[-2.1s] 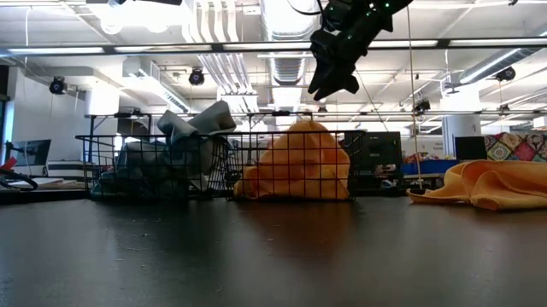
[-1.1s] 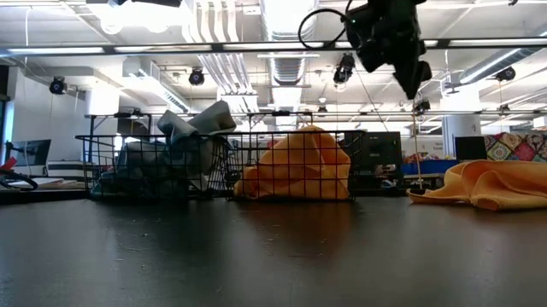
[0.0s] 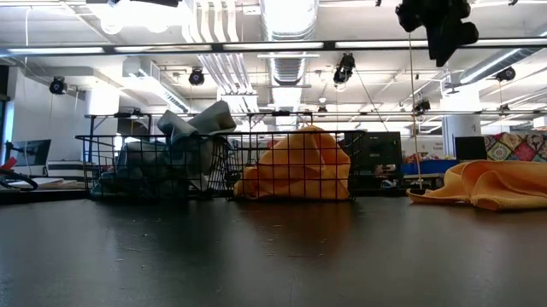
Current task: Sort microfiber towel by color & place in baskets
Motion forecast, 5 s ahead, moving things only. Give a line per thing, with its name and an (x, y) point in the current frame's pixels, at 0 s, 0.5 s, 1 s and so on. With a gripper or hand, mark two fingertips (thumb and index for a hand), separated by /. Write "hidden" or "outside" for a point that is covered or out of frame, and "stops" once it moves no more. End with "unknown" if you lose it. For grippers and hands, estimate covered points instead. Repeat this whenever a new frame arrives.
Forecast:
orange microfiber towel: (492, 185) (492, 185) (492, 185) (492, 185) (492, 185) (493, 185) (493, 186) (495, 187) (496, 188) (489, 186) (455, 170)
robot's left gripper: (178, 4)/outside outside outside stops
robot's right gripper: (432, 57)/(437, 64) (474, 93)/(478, 99) (506, 132)/(510, 136) (477, 154)/(482, 159) (472, 164)/(475, 167) (488, 177)/(492, 179) (480, 184)/(487, 185) (490, 196)/(500, 197) (490, 197)/(496, 198) (491, 197)/(491, 197) (438, 156)/(438, 156)

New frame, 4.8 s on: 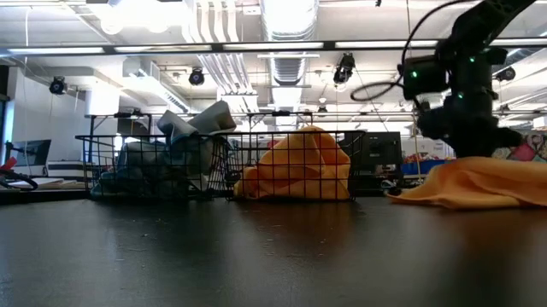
orange microfiber towel: (479, 183) (421, 150) (392, 107) (364, 63) (345, 45) (323, 45) (303, 64) (293, 85) (292, 103) (290, 139) (289, 153)
robot's right gripper: (465, 180)/(465, 180) (403, 112)/(403, 112) (373, 44)/(374, 44) (362, 6)/(362, 6) outside outside (308, 10)/(308, 10) (294, 36)/(294, 36) (294, 37)/(295, 40) (292, 35)/(297, 44) (301, 43)/(305, 52)

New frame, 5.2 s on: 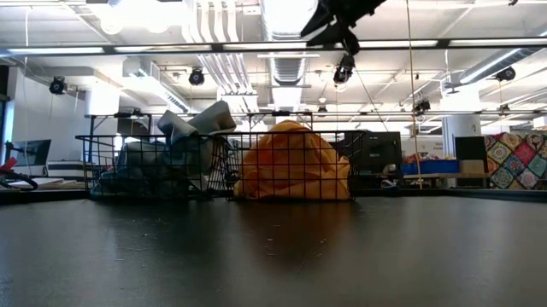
robot's right gripper: (304, 33)/(308, 42) outside/(323, 10) (336, 4)/(339, 15) (357, 12)/(360, 22) (390, 22)/(395, 32) (375, 11)/(377, 21) outside outside outside outside/(411, 7) outside/(437, 12)

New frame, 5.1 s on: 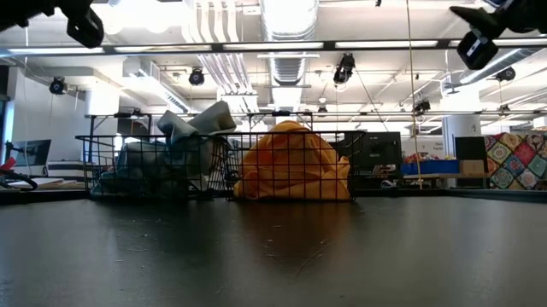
robot's left gripper: outside outside (124, 9)/outside (133, 27)/(116, 7) (135, 40)/(118, 21) (136, 49)/(120, 30) (139, 58)/(123, 41) (140, 67)/(125, 50) (138, 55)/(122, 37) (130, 33)/(113, 14) (126, 23)/(108, 3)
robot's right gripper: outside/(444, 10) (464, 22)/(453, 39) (454, 56)/(444, 71) (452, 56)/(441, 70) stops

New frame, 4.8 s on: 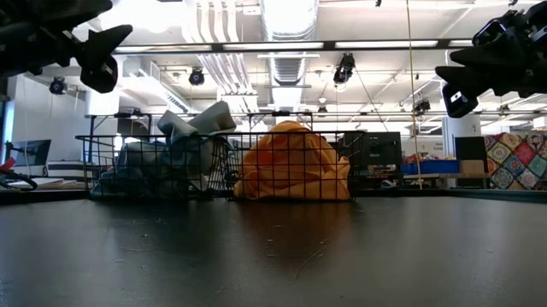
robot's left gripper: (126, 24)/(109, 4) (123, 18)/outside (117, 9)/outside stops

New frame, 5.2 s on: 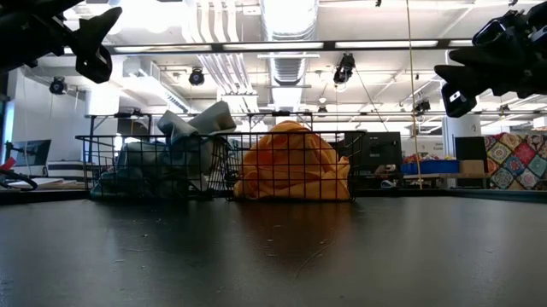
clear spray bottle: hidden hidden hidden (411, 109) (420, 143) stops
gloved human hand: outside outside outside (411, 57)/(393, 55) (427, 89)/(408, 79) outside outside outside outside outside outside

